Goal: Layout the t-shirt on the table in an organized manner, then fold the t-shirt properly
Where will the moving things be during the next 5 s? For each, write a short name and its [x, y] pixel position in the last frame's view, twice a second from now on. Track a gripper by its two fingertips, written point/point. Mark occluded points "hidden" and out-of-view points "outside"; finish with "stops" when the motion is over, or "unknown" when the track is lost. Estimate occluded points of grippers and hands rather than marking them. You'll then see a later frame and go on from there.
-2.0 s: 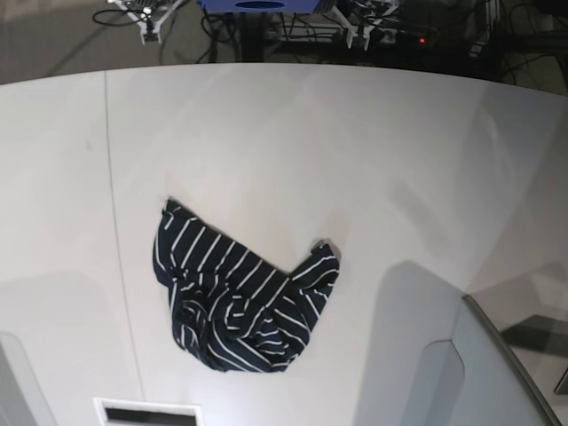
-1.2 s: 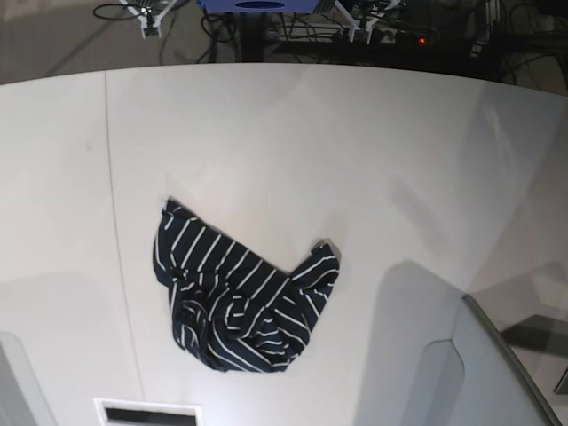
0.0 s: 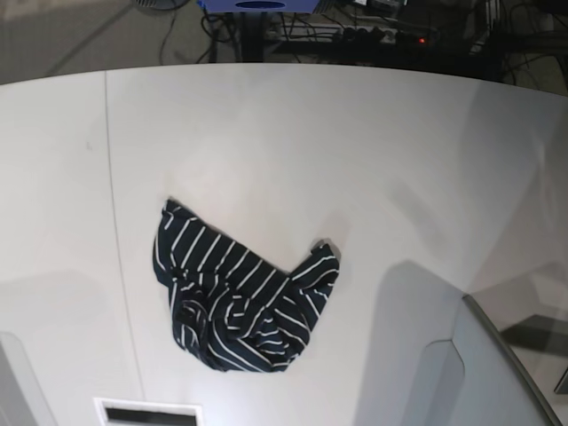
navy striped t-shirt: [240, 297] [240, 297] [240, 297] [240, 297] [240, 297] [240, 297] [240, 297] [240, 297] [239, 297] [234, 296] [217, 289]
robot's left gripper: outside [411, 20]/[410, 20] [396, 156]/[395, 156] [351, 239]/[350, 239] [345, 250]/[344, 250] [380, 235]/[379, 235] [411, 224]/[410, 224] [412, 230]/[392, 231] [416, 230]/[394, 232] [410, 222]/[388, 223] [312, 252]/[289, 244]
robot's right gripper: outside outside [83, 143]/[83, 143] [113, 224]/[113, 224] [113, 269]/[111, 269] [198, 272]/[167, 276] [188, 307]/[155, 310] [224, 318]/[187, 325] [211, 306]/[195, 309] [159, 323]/[158, 323] [104, 322]/[104, 322]

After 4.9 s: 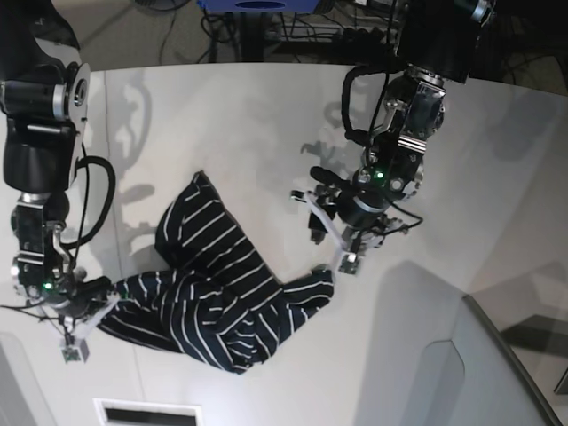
navy striped t-shirt: [218, 290] [211, 285] [220, 276] [229, 268] [236, 263] [242, 262] [245, 261] [245, 261] [245, 261] [248, 254] [254, 231]
robot's left gripper: [338, 243]/[315, 236] [226, 245]/[207, 232] [280, 237]/[262, 224] [354, 253]/[334, 245] [419, 261]/[396, 258] [447, 198]/[425, 198] [453, 187]/[431, 188] [453, 189]/[431, 189] [451, 190]/[429, 190] [452, 183]/[430, 184] [436, 194]/[414, 195]
robot's right gripper: [106, 324]/[105, 324] [91, 312]/[90, 312] [60, 294]/[59, 294] [77, 232]/[77, 232] [124, 204]/[88, 208] [175, 260]/[142, 272] [202, 267]/[191, 271] [214, 266]/[213, 267] [249, 273]/[216, 287] [232, 272]/[230, 273] [251, 216]/[249, 218]

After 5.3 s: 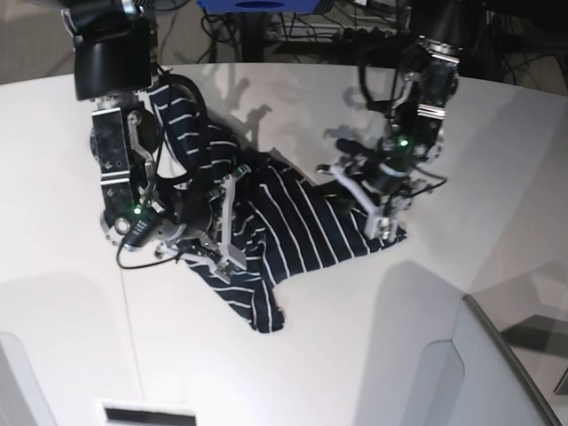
navy striped t-shirt: [258, 213] [248, 225] [248, 239] [249, 249] [253, 243] [256, 239] [256, 239] [254, 238] [252, 237] [261, 235] [266, 233]
robot's left gripper: [368, 210]/[345, 206] [355, 240]/[333, 238] [386, 230]/[365, 227] [407, 222]/[386, 219] [399, 253]/[375, 249] [469, 199]/[447, 200] [477, 178]/[455, 180] [476, 178]/[455, 180] [455, 201]/[432, 201] [494, 199]/[472, 201] [460, 214]/[438, 215]
robot's right gripper: [248, 218]/[246, 220] [207, 260]/[205, 261] [182, 313]/[179, 314] [147, 308]/[145, 309] [166, 285]/[125, 299] [297, 203]/[259, 230] [316, 218]/[279, 239] [302, 226]/[300, 227] [314, 309]/[312, 311] [392, 188]/[391, 191] [384, 136]/[361, 170]

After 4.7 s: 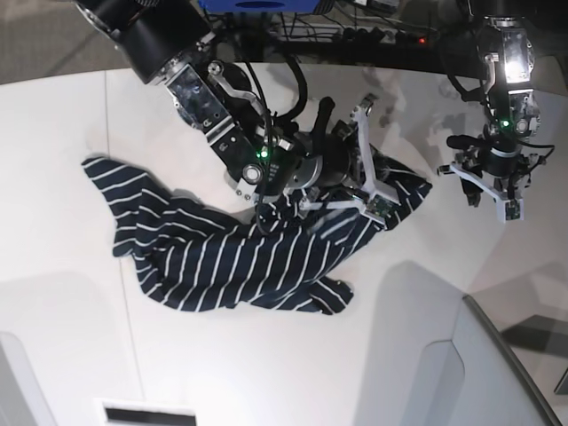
navy striped t-shirt: [264, 233] [266, 233] [268, 233] [268, 233] [268, 233] [262, 236] [273, 244] [296, 255] [310, 276] [280, 309] [252, 313]
robot's left gripper: [493, 197]/[471, 200] [419, 217]/[396, 214] [316, 194]/[291, 187] [324, 182]/[289, 174] [346, 179]/[312, 175] [347, 196]/[345, 196] [389, 230]/[387, 230] [408, 289]/[406, 289] [479, 356]/[477, 357] [504, 376]/[503, 377] [511, 379]/[510, 380]
robot's right gripper: [388, 158]/[387, 160] [322, 182]/[288, 219] [159, 199]/[120, 208] [164, 188]/[125, 195] [165, 178]/[127, 185] [171, 206]/[133, 212] [154, 195]/[147, 196] [112, 238]/[111, 238] [56, 322]/[55, 323] [20, 389]/[19, 389] outside

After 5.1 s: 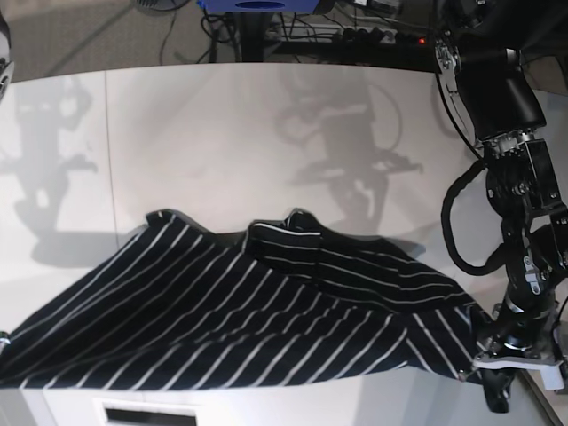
navy striped t-shirt: [246, 314] [250, 277] [253, 240] [257, 212] [241, 214] [248, 211] [251, 209] [249, 209] [275, 215] [301, 208] [289, 205]
robot's left gripper: [499, 380]/[497, 382] [474, 253]/[473, 254] [461, 175]/[459, 176] [459, 188]/[457, 189] [418, 224]/[416, 225] [455, 171]/[454, 172] [513, 157]/[476, 179] [345, 190]/[344, 191] [371, 222]/[370, 222] [320, 278]/[319, 278] [314, 312]/[313, 312]
robot's right gripper: outside [2, 279]/[1, 279] [27, 191]/[26, 191] [27, 207]/[26, 207] [34, 250]/outside [101, 224]/[62, 233] [95, 219]/[56, 228] [85, 219]/[75, 221] [112, 179]/[111, 180] [224, 135]/[223, 136] [189, 202]/[188, 203]

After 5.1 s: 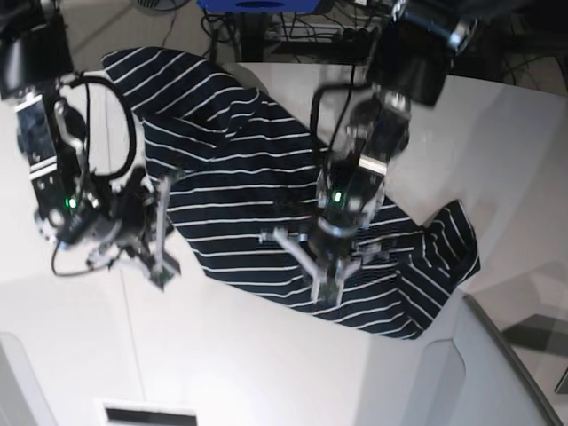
navy striped t-shirt: [287, 204] [287, 204] [287, 203] [287, 201] [276, 207] [252, 217] [208, 229] [208, 229] [210, 229] [218, 229] [247, 229]
robot's left gripper: [312, 282]/[311, 282] [310, 179]/[310, 179] [335, 175]/[334, 175] [335, 175]/[334, 175] [336, 175]/[335, 175] [367, 223]/[366, 223] [238, 210]/[237, 209] [299, 166]/[249, 176] [251, 168]/[200, 162] [225, 159]/[223, 158] [314, 219]/[312, 218]
robot's right gripper: [181, 226]/[180, 227] [257, 248]/[257, 249] [274, 258]/[272, 259] [265, 271]/[225, 285] [235, 259]/[234, 260] [151, 273]/[150, 273] [136, 271]/[135, 271] [142, 276]/[140, 276] [146, 270]/[145, 270] [147, 270]/[146, 270] [153, 255]/[151, 255]

